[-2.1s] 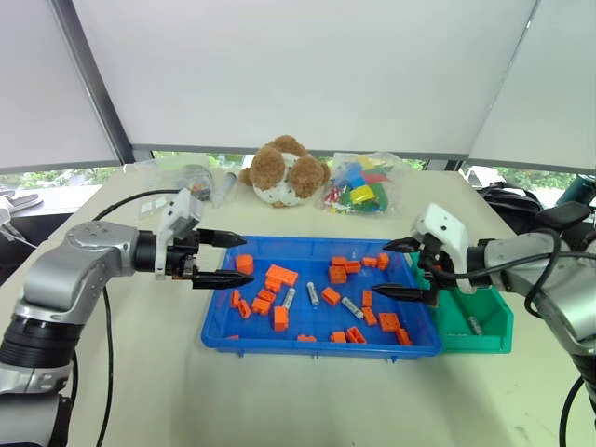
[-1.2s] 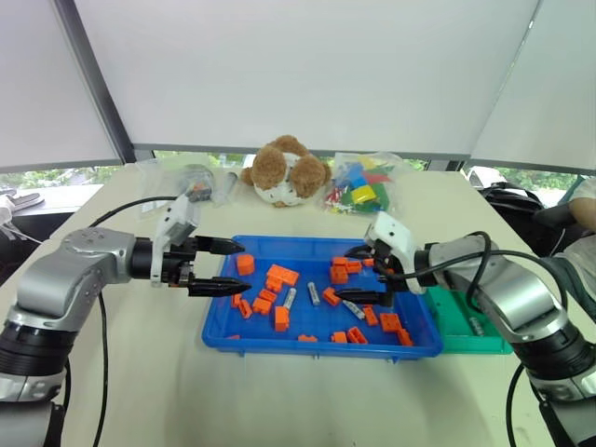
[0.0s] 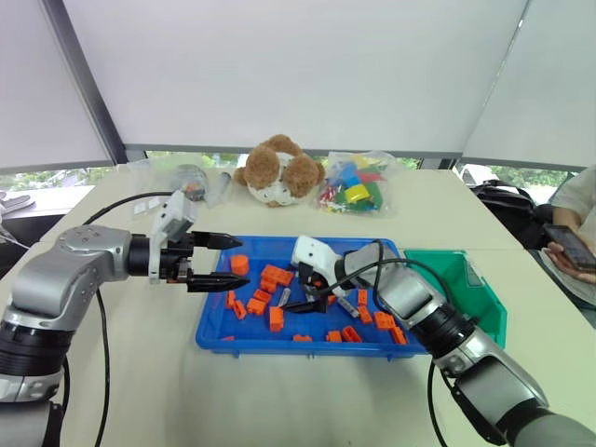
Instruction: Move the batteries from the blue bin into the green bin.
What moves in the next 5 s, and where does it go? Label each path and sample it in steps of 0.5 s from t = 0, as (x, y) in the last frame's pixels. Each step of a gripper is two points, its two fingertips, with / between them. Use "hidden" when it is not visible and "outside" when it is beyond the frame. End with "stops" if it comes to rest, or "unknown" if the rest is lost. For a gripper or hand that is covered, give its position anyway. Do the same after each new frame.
gray battery: (284, 299) (284, 299) (284, 299) (290, 293) (338, 271) (445, 275) (440, 293) (439, 293) (441, 293) stops
orange toy block: (276, 318) (264, 326) (264, 326) (265, 326) (267, 326) (264, 327) (265, 326) stops
left gripper: (243, 243)/(250, 280) (244, 243)/(251, 282) (243, 245)/(251, 283) (242, 243)/(252, 282) (247, 244)/(256, 282) (257, 247)/(265, 285) (257, 248)/(265, 285) (257, 248)/(265, 285) (257, 248)/(265, 285) (255, 248)/(264, 285) (247, 248)/(256, 284)
right gripper: (292, 270)/(280, 307) (283, 283)/(277, 318) (285, 284)/(275, 320) (288, 279)/(276, 310) (337, 267)/(326, 280) (450, 257)/(428, 278) (430, 245)/(403, 279) (392, 240)/(370, 269) (392, 240)/(370, 269) (384, 240)/(364, 270) (350, 238)/(337, 273)

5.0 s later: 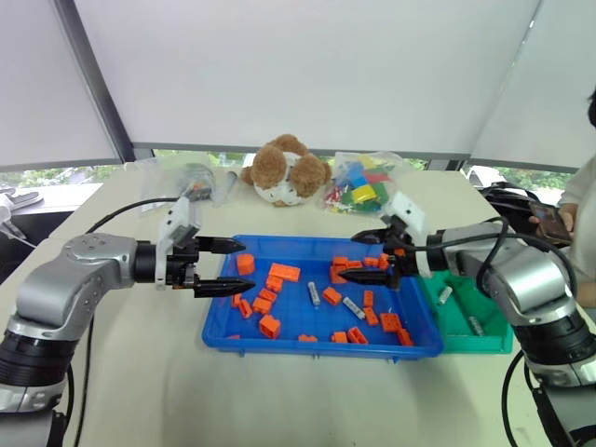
gray battery: (314, 293) (309, 293) (308, 293) (305, 294) (378, 284) (450, 275) (448, 273) (448, 273) (448, 273) (448, 273) hidden
left gripper: (247, 248)/(256, 284) (249, 246)/(258, 283) (249, 245)/(258, 283) (249, 245)/(258, 282) (254, 247)/(263, 284) (259, 249)/(267, 286) stops
right gripper: (350, 238)/(337, 273) (328, 256)/(316, 292) (310, 265)/(299, 300) (299, 284)/(292, 301) (374, 277)/(368, 289) (450, 270)/(444, 277) (448, 268)/(441, 276) (448, 268)/(441, 276) (448, 268)/(441, 276) (446, 263)/(436, 279) (434, 247)/(415, 276)

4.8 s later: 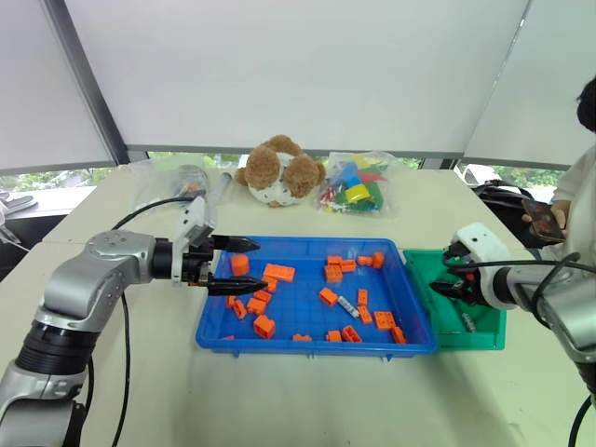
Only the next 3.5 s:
gray battery: (348, 306) (346, 306) (345, 309) (343, 311) (343, 309) (358, 292) (373, 275) (406, 256)
right gripper: (443, 255)/(428, 285) (421, 235)/(394, 264) (392, 259)/(371, 283) (364, 283)/(347, 303) (347, 301)/(337, 312) (361, 285)/(351, 295) (374, 269)/(366, 277) (407, 251)/(399, 259)

